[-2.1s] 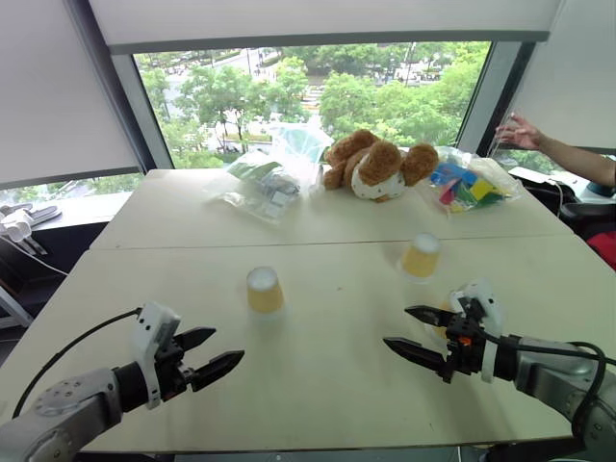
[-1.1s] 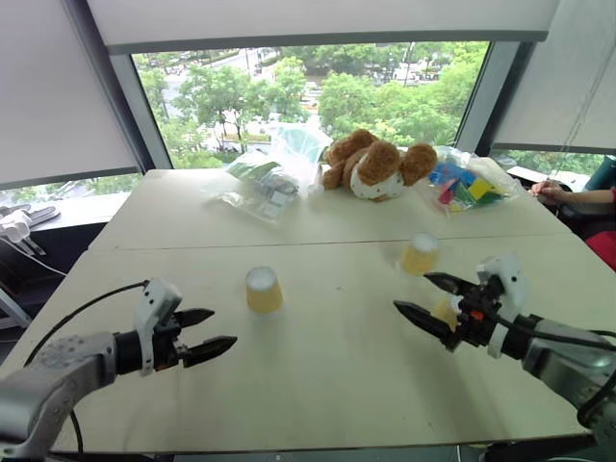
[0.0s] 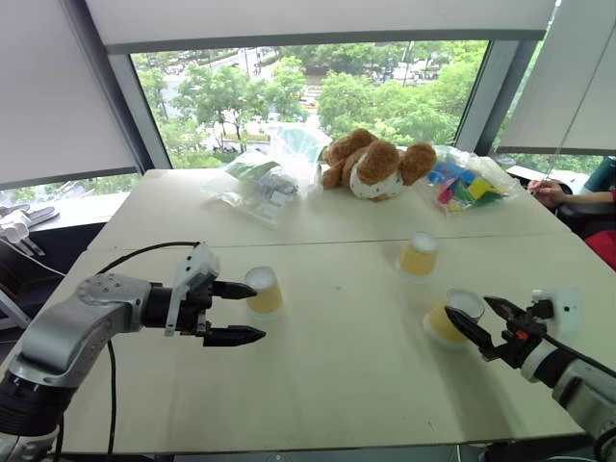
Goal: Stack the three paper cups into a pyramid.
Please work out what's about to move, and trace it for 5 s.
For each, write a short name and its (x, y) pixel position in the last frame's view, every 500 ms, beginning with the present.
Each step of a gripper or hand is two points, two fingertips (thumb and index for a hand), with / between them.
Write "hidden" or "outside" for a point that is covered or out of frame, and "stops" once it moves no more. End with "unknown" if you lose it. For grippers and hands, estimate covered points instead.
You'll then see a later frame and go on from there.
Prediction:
yellow and white paper cup: (264, 293) (264, 293) (263, 293) (262, 293) (260, 293) (250, 295) (250, 295) (250, 295) (252, 295) (255, 294) (255, 291)
yellow and white paper cup: (452, 318) (451, 319) (396, 310) (357, 305) (356, 305) (346, 302) stops
yellow and white paper cup: (419, 257) (419, 257) (416, 256) (416, 256) (413, 256) (400, 253) (402, 253) (404, 252) (404, 259) (398, 287) (394, 304)
left gripper: (258, 294)/(267, 333) (256, 293)/(266, 332) (253, 297)/(264, 336) (250, 297)/(263, 336) (249, 294)/(263, 331) (251, 307)/(266, 344) (247, 309)/(263, 345) (247, 308)/(263, 344) (248, 305)/(264, 340) (250, 302)/(265, 337) (244, 291)/(261, 325)
right gripper: (483, 296)/(444, 306) (475, 296)/(444, 304) (412, 286)/(386, 299) (388, 261)/(362, 278) (429, 221)/(396, 238) (429, 218)/(397, 228) (423, 221)/(391, 230) (421, 229)/(393, 236) (421, 239)/(395, 248) (414, 265)/(387, 277) (421, 274)/(392, 290)
human hand: (530, 184)/(530, 192) (531, 187)/(532, 193) (527, 189)/(530, 195) (527, 190)/(531, 196) (525, 189)/(529, 195) (509, 184)/(514, 191) (510, 184)/(515, 191) (511, 184)/(514, 191) (512, 185)/(516, 192) (517, 187)/(521, 193) (521, 188)/(525, 194)

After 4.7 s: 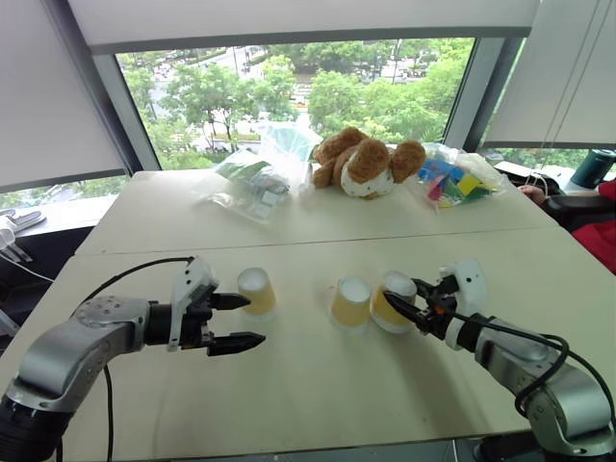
yellow and white paper cup: (257, 294) (253, 289) (250, 285) (255, 286) (262, 292) (264, 294) (264, 294) (292, 278) (338, 252) (384, 227) (401, 250)
yellow and white paper cup: (350, 304) (351, 305) (352, 305) (356, 305) (358, 305) (358, 305) (358, 305) (360, 305) (364, 306) stops
yellow and white paper cup: (394, 302) (394, 305) (395, 307) (399, 309) (401, 310) (401, 310) (401, 310) (404, 310) (407, 310) stops
left gripper: (251, 301)/(267, 337) (240, 285)/(257, 317) (228, 268)/(248, 297) (234, 271)/(252, 300) (222, 263)/(240, 291) (237, 259)/(256, 288) (265, 264)/(279, 289) (300, 247)/(311, 271) (348, 217)/(358, 244) (396, 186)/(405, 217) (423, 217)/(426, 247)
right gripper: (409, 279)/(382, 292) (429, 270)/(399, 289) (448, 262)/(415, 287) (446, 256)/(415, 288) (417, 265)/(393, 300) (400, 273)/(380, 312) (398, 275)/(377, 315) (415, 276)/(390, 312) (441, 277)/(412, 309) (468, 279)/(434, 305) (486, 290)/(447, 314)
human hand: (520, 188)/(524, 193) (522, 189)/(525, 194) (523, 189)/(527, 195) (526, 192)/(531, 198) stops

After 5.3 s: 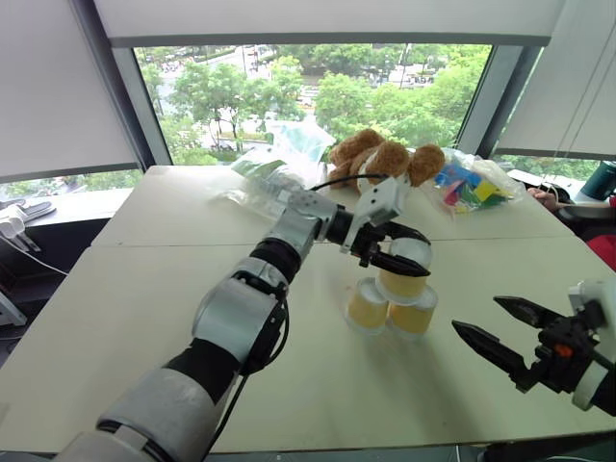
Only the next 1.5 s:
left gripper: (430, 244)/(430, 273) (427, 246)/(430, 283) (431, 209)/(436, 250) (339, 211)/(347, 242)

